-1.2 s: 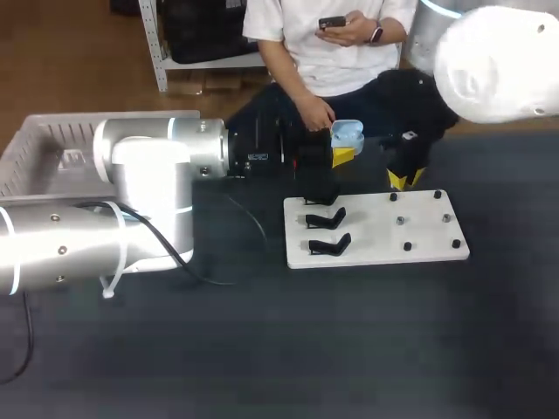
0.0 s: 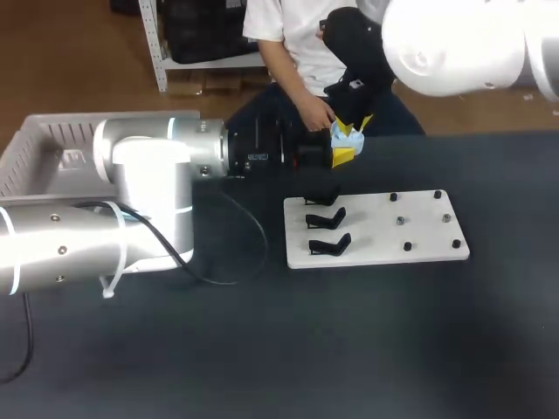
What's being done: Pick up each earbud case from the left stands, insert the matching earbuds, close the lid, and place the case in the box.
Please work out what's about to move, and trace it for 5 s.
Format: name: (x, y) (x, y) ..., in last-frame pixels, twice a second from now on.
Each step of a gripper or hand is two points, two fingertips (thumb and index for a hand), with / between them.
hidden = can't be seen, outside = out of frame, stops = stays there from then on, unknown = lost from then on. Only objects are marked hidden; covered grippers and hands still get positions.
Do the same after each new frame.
hand on the left: (335, 119)/(330, 127) (331, 121)/(327, 128) (335, 118)/(330, 127) (318, 38)/(318, 37) outside outside outside outside outside outside outside

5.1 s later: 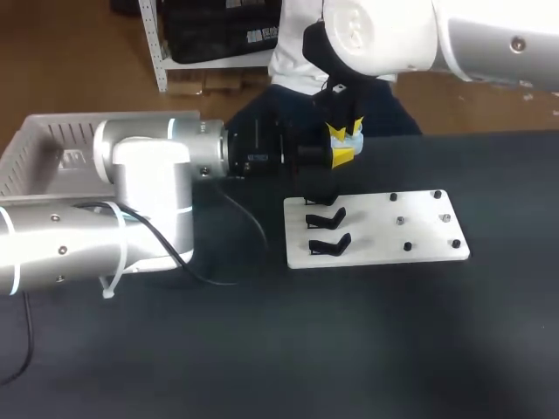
light blue earbud case: (347, 139) (347, 139) (347, 140) (348, 139) (348, 139) (348, 138) (348, 138) (348, 138) (348, 138) (348, 141) (320, 124)
hand on the left: outside outside outside outside outside (314, 25)/(327, 21) (315, 25)/(327, 22) (313, 25)/(323, 23) (315, 30)/(323, 28) (317, 45)/(322, 60) (312, 88)/(317, 103)
hand on the right: outside outside outside outside outside outside (337, 31)/(319, 38) (339, 31)/(320, 37) (338, 31)/(320, 37) (339, 40)/(325, 56) (329, 82)/(324, 102)
robot's left gripper: (351, 142)/(353, 151) (351, 142)/(352, 152) (351, 143)/(353, 152) (351, 143)/(353, 152) (352, 142)/(354, 151) (352, 142)/(354, 151) (352, 141)/(353, 151) (351, 141)/(353, 151) (351, 141)/(353, 151) (351, 141)/(353, 151) (331, 120)/(333, 129)
robot's right gripper: (342, 138)/(349, 134) (342, 140)/(349, 137) (343, 141)/(350, 138) (342, 142)/(351, 138) (340, 142)/(353, 137) (337, 143)/(357, 135) (338, 108)/(358, 102) (348, 104)/(369, 101) (344, 119)/(365, 115) (347, 124)/(368, 121) (392, 98)/(419, 99)

